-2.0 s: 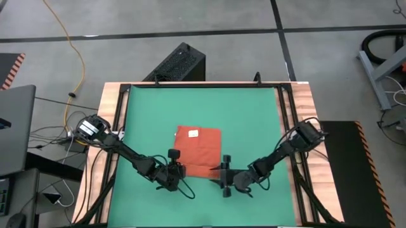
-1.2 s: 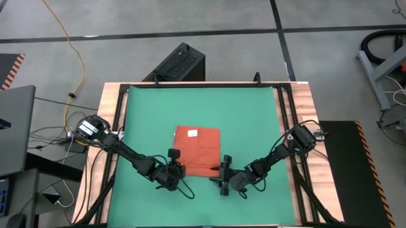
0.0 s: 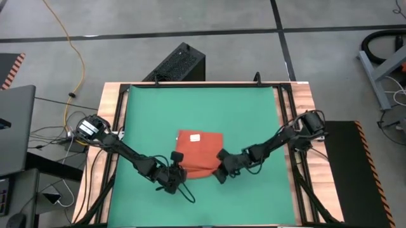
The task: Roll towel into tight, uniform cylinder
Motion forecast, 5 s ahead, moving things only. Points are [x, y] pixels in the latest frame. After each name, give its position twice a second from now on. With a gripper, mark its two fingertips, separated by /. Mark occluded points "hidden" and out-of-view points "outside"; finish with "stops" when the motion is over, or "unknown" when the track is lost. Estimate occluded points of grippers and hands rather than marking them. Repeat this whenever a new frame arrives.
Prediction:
orange towel with white label: [199, 154] [199, 154] [201, 156] [203, 159] [205, 162] [206, 163] [207, 163] [205, 166] [205, 166] [203, 163] [200, 161]
robot's left gripper: [186, 172]/[186, 172] [185, 174]/[185, 174] [184, 180]/[184, 180] [185, 166]/[185, 166] [190, 159]/[190, 159] [191, 161]/[191, 161] [189, 161]/[189, 161] [186, 171]/[186, 171] [185, 172]/[185, 172] [184, 173]/[184, 173] [182, 161]/[182, 161]
robot's right gripper: [214, 174]/[214, 173] [214, 174]/[214, 174] [213, 176]/[214, 176] [214, 183]/[214, 183] [215, 186]/[216, 185] [215, 185]/[216, 185] [216, 185]/[217, 185] [218, 186]/[219, 185] [222, 178]/[223, 178] stops

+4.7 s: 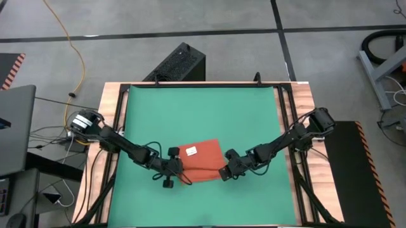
orange towel with white label: [201, 161] [199, 160] [197, 158] [196, 157] [195, 157] [192, 160] [190, 161] stops
robot's left gripper: [183, 171]/[183, 171] [183, 160]/[183, 160] [183, 156]/[183, 156] [184, 154]/[184, 154] [186, 155]/[186, 155] [187, 155]/[187, 155] [186, 169]/[186, 169] [180, 173]/[180, 173] [180, 175]/[180, 175] [178, 176]/[178, 176] [175, 176]/[175, 176]
robot's right gripper: [222, 175]/[222, 175] [219, 174]/[220, 173] [215, 171]/[215, 170] [214, 167]/[215, 166] [214, 168]/[214, 167] [210, 171]/[210, 171] [209, 173]/[209, 172] stops

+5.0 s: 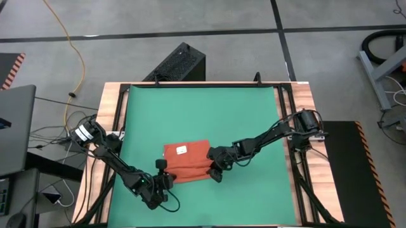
robot's right gripper: [206, 173]/[207, 170] [203, 161]/[204, 156] [203, 150]/[204, 149] [200, 145]/[200, 145] [204, 147]/[204, 147] [213, 153]/[213, 152] [213, 154]/[213, 154] [214, 154]/[215, 154] [210, 150]/[211, 149] [213, 175]/[213, 172] [207, 186]/[206, 174]

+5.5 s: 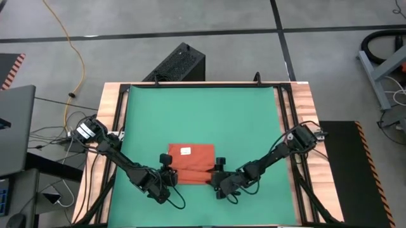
robot's left gripper: [178, 171]/[178, 171] [178, 171]/[178, 171] [177, 172]/[177, 172] [177, 171]/[177, 171] [176, 171]/[176, 171] [180, 173]/[180, 173] [185, 161]/[185, 161] [186, 161]/[186, 161] [186, 161]/[186, 161] [190, 156]/[190, 156] [190, 159]/[190, 159]
robot's right gripper: [210, 181]/[210, 170] [209, 180]/[208, 169] [207, 176]/[206, 166] [208, 178]/[207, 167] [210, 173]/[209, 163] [213, 168]/[213, 162] [214, 168]/[214, 168] [217, 183]/[216, 183] [216, 180]/[216, 179] [214, 172]/[214, 172] [214, 169]/[214, 169]

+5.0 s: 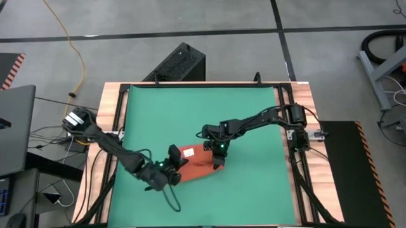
robot's left gripper: [190, 159]/[190, 159] [187, 173]/[187, 173] [184, 177]/[184, 177] [183, 175]/[183, 175] [184, 185]/[184, 185] [184, 171]/[184, 171] [180, 169]/[180, 169] [176, 166]/[176, 166] stops
robot's right gripper: [214, 169]/[214, 169] [211, 165]/[211, 165] [209, 167]/[209, 167] [209, 166]/[209, 166] [211, 167]/[211, 167] [210, 167]/[210, 167] [209, 165]/[209, 164] [208, 161]/[208, 158] [209, 162]/[209, 159] [209, 163]/[208, 160] [208, 166]/[205, 158]

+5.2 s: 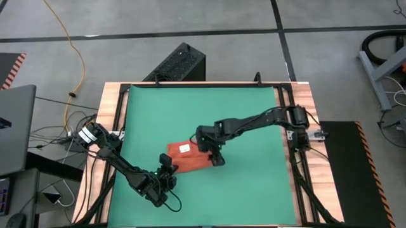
robot's right gripper: [208, 161]/[205, 152] [204, 145]/[203, 144] [207, 143]/[207, 143] [215, 148]/[215, 148] [216, 152]/[216, 152] [212, 151]/[212, 150] [209, 169]/[209, 169] [208, 168]/[208, 168] [207, 166]/[207, 166] [207, 176]/[207, 176] [209, 167]/[209, 167]

